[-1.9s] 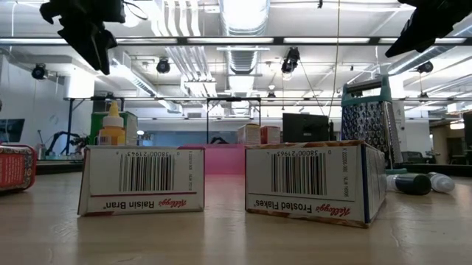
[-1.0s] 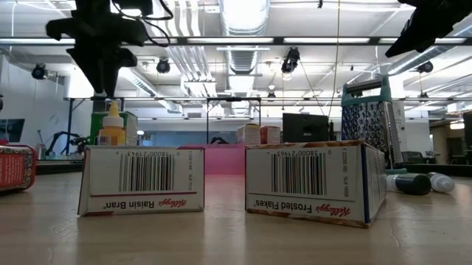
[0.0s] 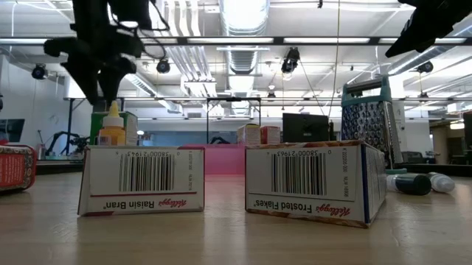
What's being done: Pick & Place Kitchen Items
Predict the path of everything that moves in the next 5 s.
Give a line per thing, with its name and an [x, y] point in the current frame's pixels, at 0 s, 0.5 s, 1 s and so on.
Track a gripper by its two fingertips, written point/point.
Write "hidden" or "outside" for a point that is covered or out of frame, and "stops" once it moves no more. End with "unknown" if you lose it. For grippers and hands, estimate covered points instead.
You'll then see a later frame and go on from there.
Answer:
green cereal box: [113, 146] [114, 146] [113, 146] [113, 146] [113, 146] [110, 146] [110, 142] [134, 133] [173, 122] [212, 111] [221, 123]
robot's left gripper: [108, 107]/[92, 106] [113, 116]/[97, 117] [122, 106]/[107, 106] [122, 114]/[108, 113] [123, 127]/[109, 126] [110, 138]/[96, 137] [107, 138]/[97, 137] [141, 107]/[132, 107] [205, 72]/[198, 78] [216, 101]/[207, 107] [219, 122]/[210, 125]

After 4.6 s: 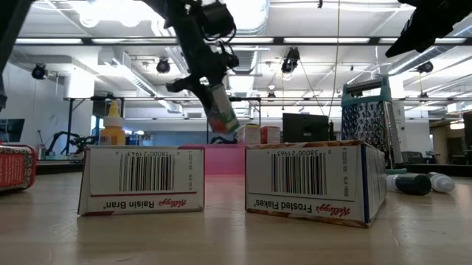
green cereal box: [220, 109] [222, 126] [224, 144] [228, 147] [232, 147] stops
robot's left gripper: [217, 104]/[208, 108] [220, 127]/[210, 130] [225, 141]/[215, 144] [229, 140]/[217, 145] [230, 133]/[216, 140] [231, 113]/[218, 121] [217, 67]/[214, 69] [197, 13]/[193, 5] outside [189, 8]/outside [188, 13]/[188, 6]

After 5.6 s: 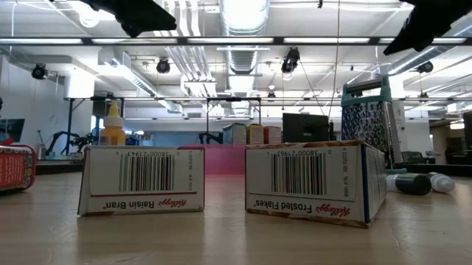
robot's left gripper: [175, 28]/[175, 23] [169, 35]/[169, 30] [158, 38]/[159, 32] [171, 42]/[172, 38] [173, 42]/[174, 39] [171, 46]/[173, 42] stops
robot's right gripper: [383, 54]/[383, 54] outside [345, 23]/[345, 23] [386, 22]/[386, 22] [379, 39]/[380, 48] [419, 44]/[423, 50] [469, 55]/outside outside outside outside outside

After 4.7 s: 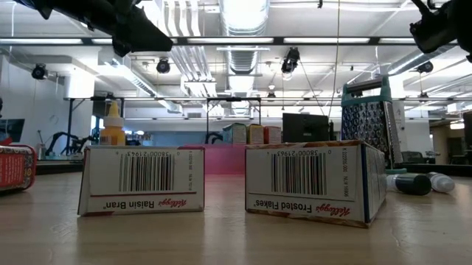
dark bottle with white cap: hidden hidden hidden hidden [423, 143] [355, 112] [308, 95] [296, 115] [294, 136] [291, 144] [292, 151]
robot's right gripper: outside outside outside outside [423, 109]/[424, 110] [355, 78]/[356, 80] [315, 74]/[316, 75] [299, 97]/[300, 97] [295, 119]/[296, 120] [292, 127]/[293, 127] [293, 136]/[295, 137]

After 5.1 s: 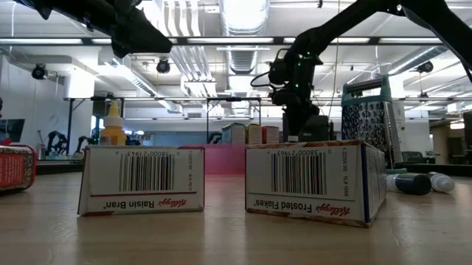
robot's right gripper: [292, 136]/[295, 136] [289, 128]/[294, 129] [289, 90]/[292, 91] [282, 55]/[283, 56] [296, 42]/[296, 43] [326, 20]/[324, 25] [401, 35]/[397, 40] outside outside outside outside

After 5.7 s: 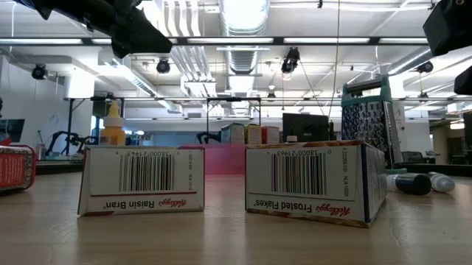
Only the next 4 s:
small dark vial: hidden hidden hidden hidden hidden hidden [355, 110] [320, 118] [308, 124]
robot's right gripper: outside outside outside outside outside outside [354, 101]/[353, 103] [319, 111]/[321, 113] [306, 115]/[307, 116]

